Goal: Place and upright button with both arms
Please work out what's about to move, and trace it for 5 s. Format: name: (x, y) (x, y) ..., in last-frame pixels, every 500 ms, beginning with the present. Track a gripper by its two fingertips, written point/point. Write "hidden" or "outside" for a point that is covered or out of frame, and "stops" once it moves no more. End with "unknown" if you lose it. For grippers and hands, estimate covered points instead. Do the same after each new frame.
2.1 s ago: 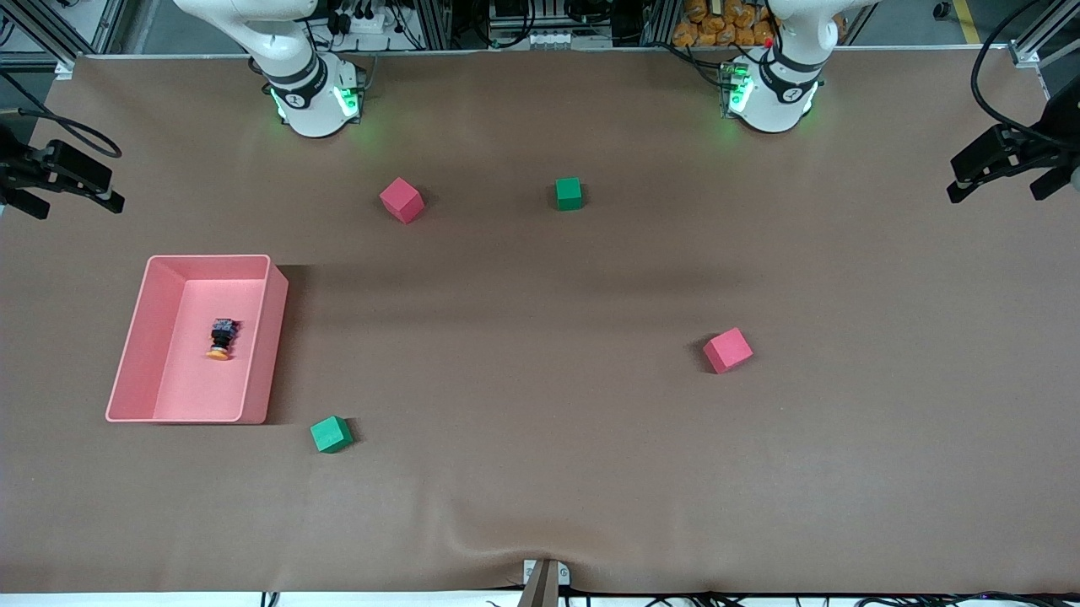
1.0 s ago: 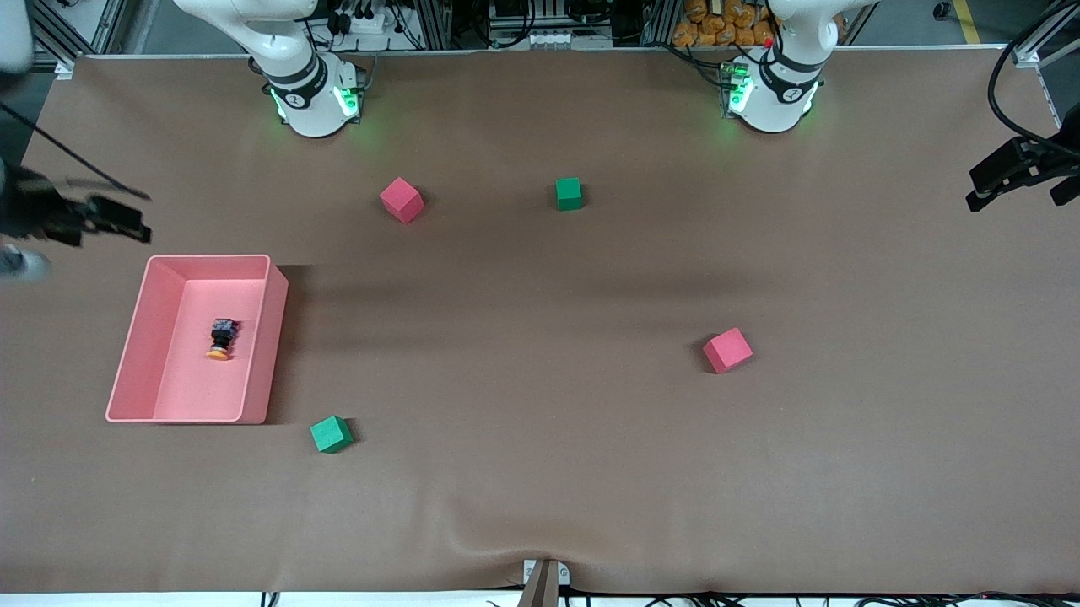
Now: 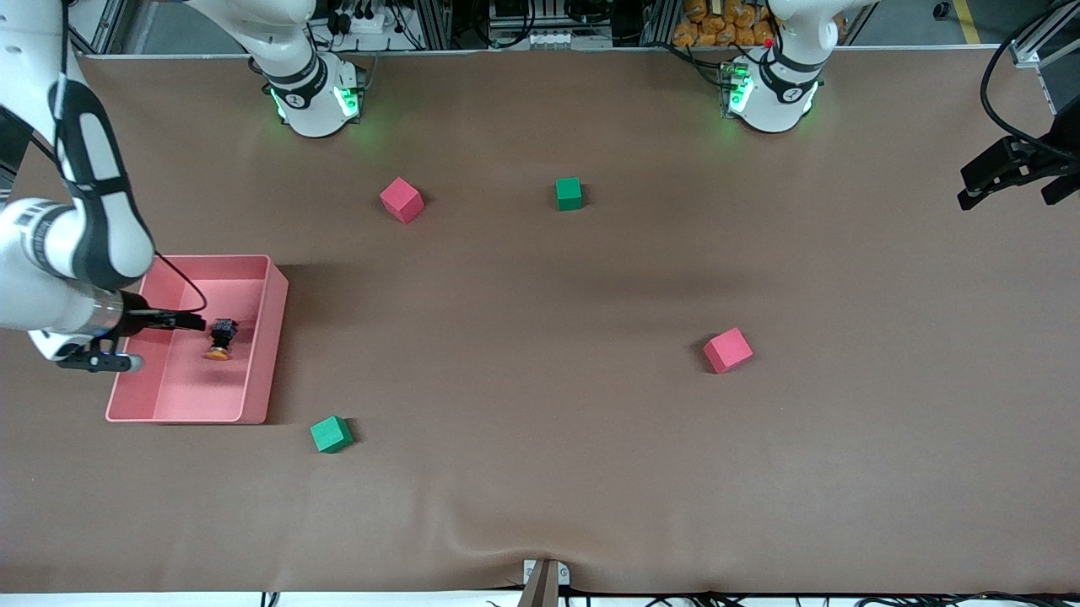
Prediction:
black button with orange cap: (221, 339) (221, 339) (221, 339) (244, 337) (281, 334) (404, 337) (537, 321) (570, 307) stops
robot's left gripper: (965, 204)/(1043, 198) (966, 203)/(1045, 196) (962, 203)/(1041, 198) (958, 208)/(1036, 203) (952, 222)/(1028, 218) (938, 221)/(1015, 219) (934, 223)/(1011, 222) (933, 224)/(1010, 224) (927, 222)/(1005, 222) (913, 225)/(990, 227) (833, 248)/(898, 258)
robot's right gripper: (157, 322)/(200, 325) (188, 336)/(230, 337) (201, 340)/(238, 341) (206, 338)/(224, 338) (188, 328)/(208, 330) (395, 342)/(415, 347) (546, 320)/(564, 321) (558, 309)/(575, 309) (540, 314)/(576, 315) (427, 334)/(478, 344) (226, 322)/(278, 335)

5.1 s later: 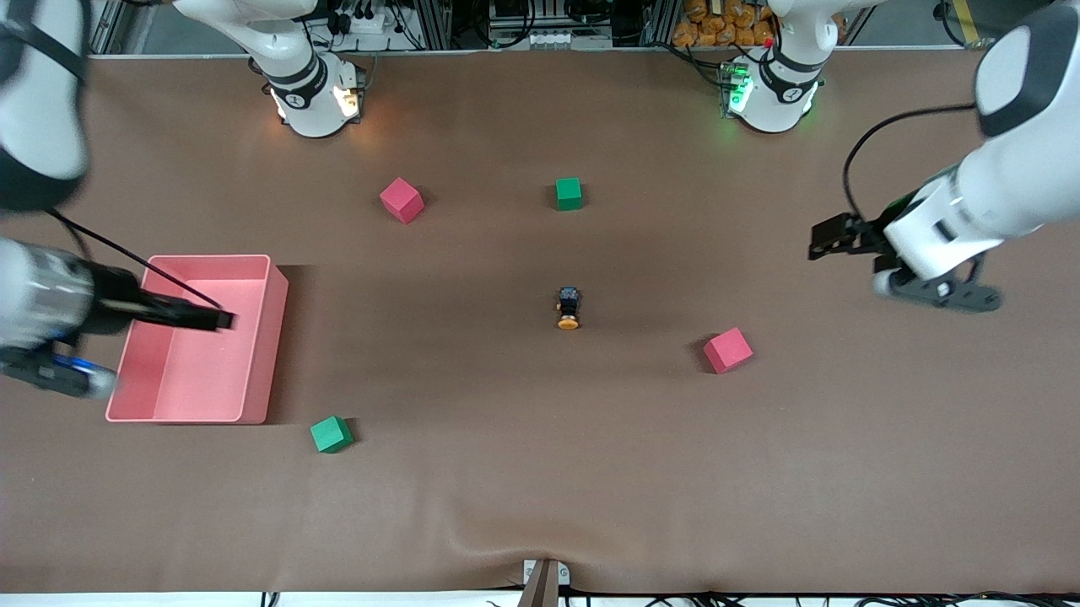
robot's left gripper: (814, 254)/(875, 266) (728, 281)/(780, 293) (648, 294)/(697, 301) (592, 297)/(637, 302) (560, 299)/(603, 302) (563, 305)/(604, 306) (551, 301)/(589, 300) (552, 304)/(587, 303) (554, 301)/(581, 301) (554, 301)/(573, 300) (535, 309)/(555, 305)
robot's right gripper: (185, 309)/(237, 322) (81, 252)/(144, 262) (84, 219)/(149, 230) (66, 209)/(134, 220) (56, 209)/(124, 219) stops

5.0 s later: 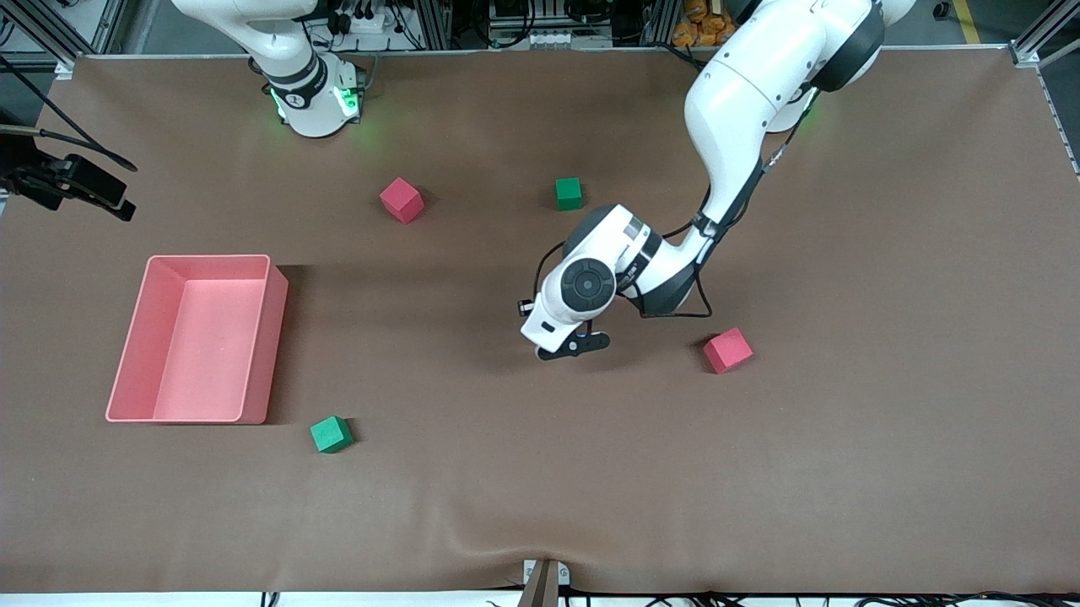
robot's left gripper: (537, 309)/(556, 305) (506, 318)/(525, 313) (505, 327)/(525, 322) (504, 344)/(524, 339) (496, 347)/(515, 345) (492, 349)/(512, 349) (485, 341)/(520, 341) (453, 291)/(493, 281) (443, 247)/(482, 225) (537, 265)/(586, 233) (731, 289)/(786, 255)

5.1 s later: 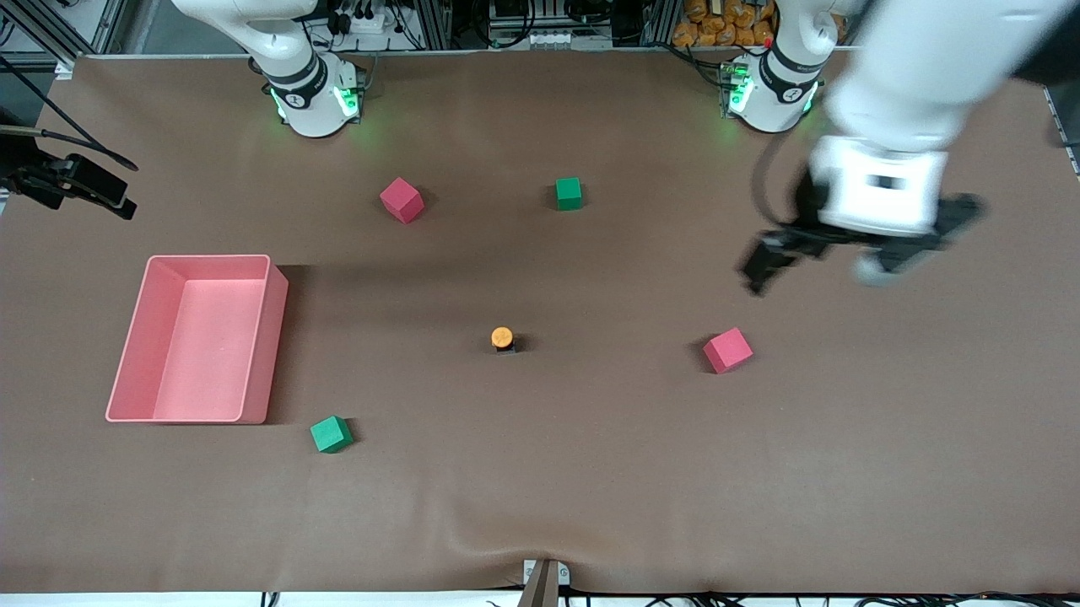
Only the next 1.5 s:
robot's left gripper: (754, 291)/(809, 257) (937, 275)/(1004, 250) (971, 205)/(1043, 194) (955, 157)/(1025, 147)

